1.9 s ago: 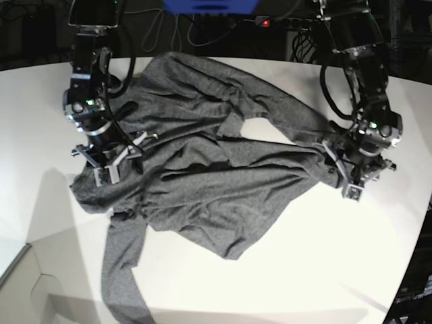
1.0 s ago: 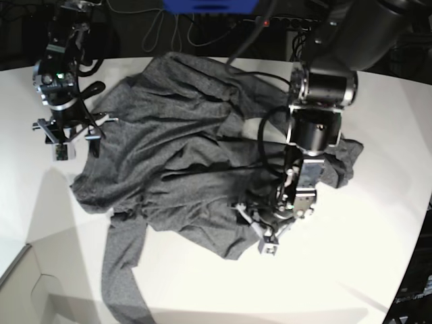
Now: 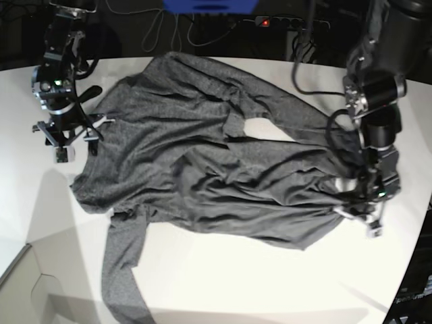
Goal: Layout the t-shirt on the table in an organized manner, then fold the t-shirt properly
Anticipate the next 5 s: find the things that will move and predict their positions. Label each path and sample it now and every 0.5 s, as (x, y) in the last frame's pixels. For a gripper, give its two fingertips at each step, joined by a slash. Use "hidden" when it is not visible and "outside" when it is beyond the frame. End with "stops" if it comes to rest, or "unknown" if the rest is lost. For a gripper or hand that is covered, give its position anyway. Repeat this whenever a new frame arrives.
gray long-sleeved t-shirt: (208, 165) (208, 165) (208, 165) (208, 165) (220, 173) (228, 178) (229, 178) (230, 178) (230, 178) (230, 178) (225, 176)
robot's left gripper: (345, 215)/(345, 215) (376, 241)/(375, 242) (324, 235)/(297, 239) (321, 230)/(294, 234) (331, 234)/(330, 235) (378, 265)/(377, 266) (388, 263)/(368, 273) (398, 211)/(377, 223) (376, 172)/(354, 183) (378, 172)/(357, 183) (377, 167)/(356, 178)
robot's right gripper: (95, 152)/(76, 153) (104, 151)/(84, 153) (107, 142)/(87, 144) (106, 142)/(87, 144) (105, 142)/(86, 144) (106, 142)/(87, 145) (106, 142)/(87, 144) (105, 162)/(82, 164) (108, 215)/(88, 214) (134, 225)/(114, 224) (114, 208)/(113, 208)

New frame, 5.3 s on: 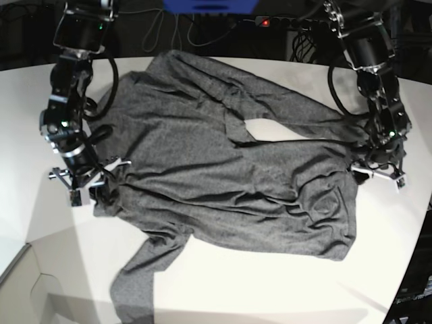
gray long-sleeved t-shirt: (220, 173) (219, 173) (219, 173) (219, 173) (219, 173) (225, 165) (228, 160) (230, 157) (230, 157) (233, 158) (237, 159)
robot's left gripper: (378, 169)/(356, 180) (389, 194)/(366, 205) (393, 179)/(370, 190) (417, 145)/(394, 157) (424, 138)/(402, 151) (413, 159)/(391, 173) (414, 163)/(393, 178) (342, 256)/(312, 259) (215, 247)/(188, 242) (220, 221)/(195, 213) (214, 240)/(213, 240)
robot's right gripper: (104, 199)/(102, 199) (101, 157)/(89, 159) (115, 220)/(89, 223) (163, 252)/(142, 249) (172, 231)/(171, 231) (214, 207)/(212, 208) (225, 164)/(224, 166) (232, 126)/(220, 136) (208, 131)/(189, 143) (186, 135)/(166, 145) (182, 133)/(163, 144)

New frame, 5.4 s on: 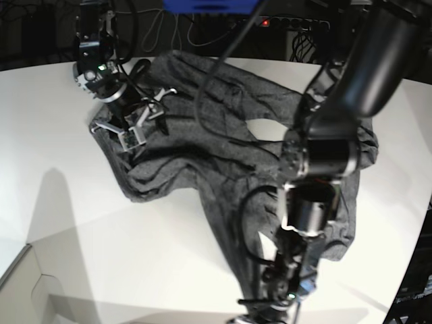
gray long-sleeved t-shirt: (240, 160) (242, 161) (243, 167) (243, 168) (241, 168) (232, 171) (221, 176) stops
robot's left gripper: outside outside outside (354, 302)/(335, 314) (359, 215)/(342, 226) (355, 191)/(339, 203) (355, 193)/(338, 203) (353, 199)/(337, 210) (367, 186)/(351, 197) (375, 193)/(358, 203) (373, 197)/(355, 207)
robot's right gripper: (165, 134)/(146, 142) (164, 148)/(144, 156) (161, 158)/(142, 166) (157, 193)/(137, 200) (157, 215)/(157, 215) (112, 223)/(111, 222) (77, 219)/(76, 219) (117, 233)/(116, 233) (130, 224)/(129, 224) (104, 232)/(103, 232) (84, 218)/(83, 217)

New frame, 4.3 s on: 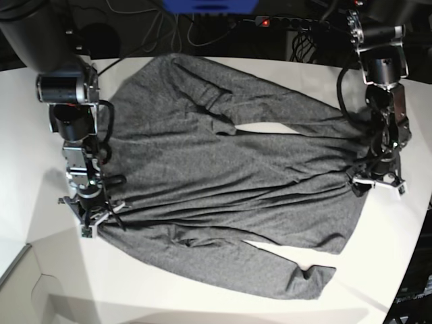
gray long-sleeved t-shirt: (219, 174) (219, 174) (217, 175) (214, 177) (211, 177) (209, 176) (209, 176) (207, 176) stops
robot's left gripper: (372, 181)/(356, 192) (379, 220)/(359, 229) (368, 193)/(351, 203) (345, 229)/(328, 239) (325, 247)/(305, 253) (345, 219)/(327, 229) (333, 222)/(332, 222) (307, 248)/(306, 248) (283, 202)/(282, 202) (279, 190)/(264, 186) (317, 194)/(300, 197)
robot's right gripper: (101, 226)/(100, 226) (88, 233)/(87, 233) (117, 178)/(116, 178) (91, 158)/(90, 158) (70, 185)/(69, 184) (87, 158)/(86, 158) (85, 159)/(84, 159) (85, 159)/(85, 159) (86, 155)/(85, 154) stops

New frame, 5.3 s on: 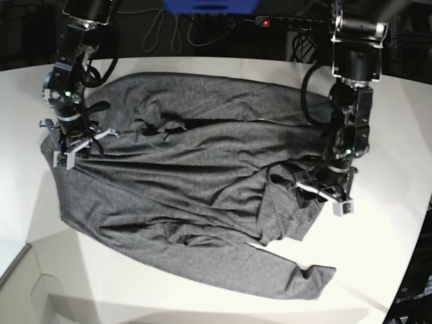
gray long-sleeved t-shirt: (205, 175) (205, 175) (205, 176) (205, 183) (205, 184) (206, 184) (203, 182) stops
robot's left gripper: (316, 201)/(299, 205) (303, 199)/(294, 200) (301, 246)/(300, 246) (321, 309)/(320, 309) (295, 317)/(294, 317) (283, 302)/(282, 302) (296, 262)/(296, 262) (291, 227)/(282, 226) (266, 189)/(252, 188) (256, 187)/(241, 186) (270, 195)/(256, 196)
robot's right gripper: (87, 155)/(86, 155) (87, 156)/(86, 155) (87, 156)/(86, 155) (87, 141)/(86, 141) (111, 143)/(110, 143) (107, 144)/(106, 144) (108, 146)/(107, 146) (108, 145)/(107, 145) (108, 144)/(107, 144) (108, 144)/(107, 144) (110, 139)/(109, 139)

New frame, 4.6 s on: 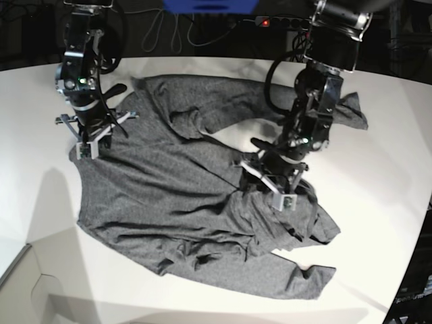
gray long-sleeved t-shirt: (202, 181) (202, 181) (202, 181) (202, 181) (202, 181) (205, 184) (207, 188) (206, 190) (205, 192) (206, 194) (200, 191)
robot's left gripper: (256, 189)/(242, 188) (269, 194)/(256, 196) (260, 185)/(247, 186) (256, 190)/(253, 191) (247, 220)/(247, 220) (257, 289)/(257, 289) outside outside outside outside outside
robot's right gripper: (108, 144)/(107, 144) (109, 142)/(109, 142) (109, 143)/(109, 143) (109, 143)/(108, 143) (110, 142)/(109, 142) (110, 141)/(109, 141) (115, 155)/(114, 155) (171, 160)/(170, 160) (122, 157)/(121, 157) (116, 159)/(115, 159) (100, 160)/(99, 160)

